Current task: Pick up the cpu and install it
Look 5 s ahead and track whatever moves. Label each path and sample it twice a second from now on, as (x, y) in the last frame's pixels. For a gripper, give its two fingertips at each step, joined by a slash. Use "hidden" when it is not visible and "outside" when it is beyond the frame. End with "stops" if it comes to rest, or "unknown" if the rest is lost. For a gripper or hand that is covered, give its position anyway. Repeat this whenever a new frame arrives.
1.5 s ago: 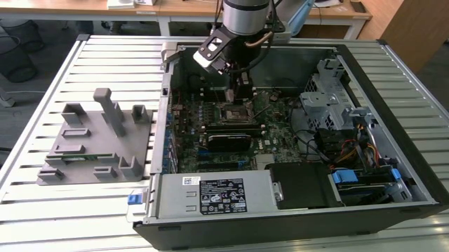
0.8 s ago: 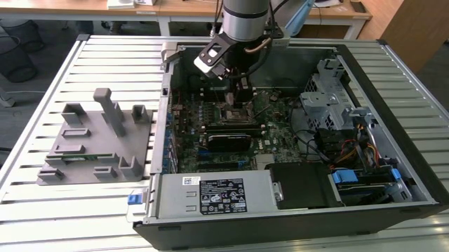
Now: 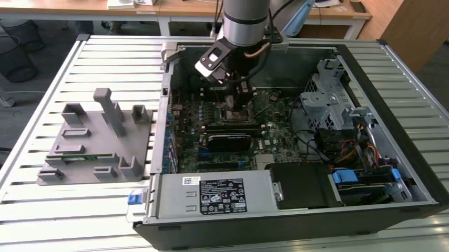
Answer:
square silver CPU: (235, 101) (235, 102) (235, 104) (236, 106) (236, 107) stops

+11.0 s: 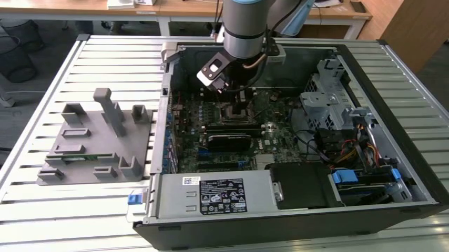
gripper: (236, 116)/(234, 107) (235, 113)/(235, 109) (235, 109)/(235, 109) (235, 108)/(235, 108) (236, 107)/(236, 107) (236, 106)/(236, 106) (236, 104)/(236, 104) (236, 103)/(236, 103) (236, 101)/(236, 100) (237, 97)/(237, 97) (238, 91)/(238, 91)

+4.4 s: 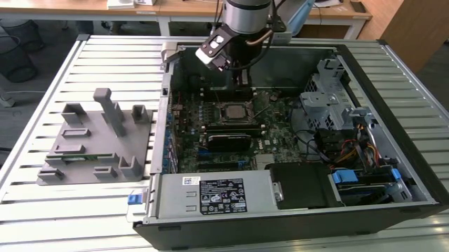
gripper: (237, 98)/(237, 98) (237, 92)/(237, 92) (238, 88)/(238, 88) (238, 90)/(238, 90) (240, 91)/(240, 90) (242, 91)/(242, 90) (244, 91)/(244, 90) (248, 91)/(248, 90) (254, 91)/(254, 90) (258, 91)/(258, 91) (257, 93)/(257, 93)

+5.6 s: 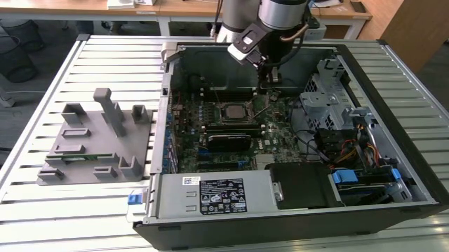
gripper: (260, 96)/(260, 96) (264, 96)/(264, 96) (265, 97)/(265, 97) (267, 97)/(267, 97) (271, 98)/(271, 98) (273, 98)/(273, 98) (275, 99)/(275, 99) (275, 101)/(275, 101) (274, 103)/(274, 103) stops

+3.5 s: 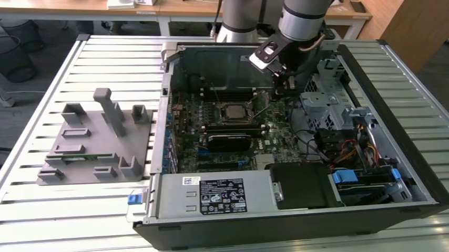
metal CPU socket retention plate: (260, 104) (260, 104) (259, 104) (258, 103) (258, 103) (256, 103) (254, 102) (251, 102) (247, 104) (241, 107) (236, 110)
gripper: (275, 101)/(275, 101) (274, 103)/(274, 103) (272, 103)/(272, 103) (271, 102)/(271, 102) (269, 100)/(269, 100) (263, 100)/(263, 100) (259, 100)/(258, 100) (257, 102)/(257, 101) (255, 102)/(255, 102) (248, 103)/(248, 103) (240, 104)/(240, 104)

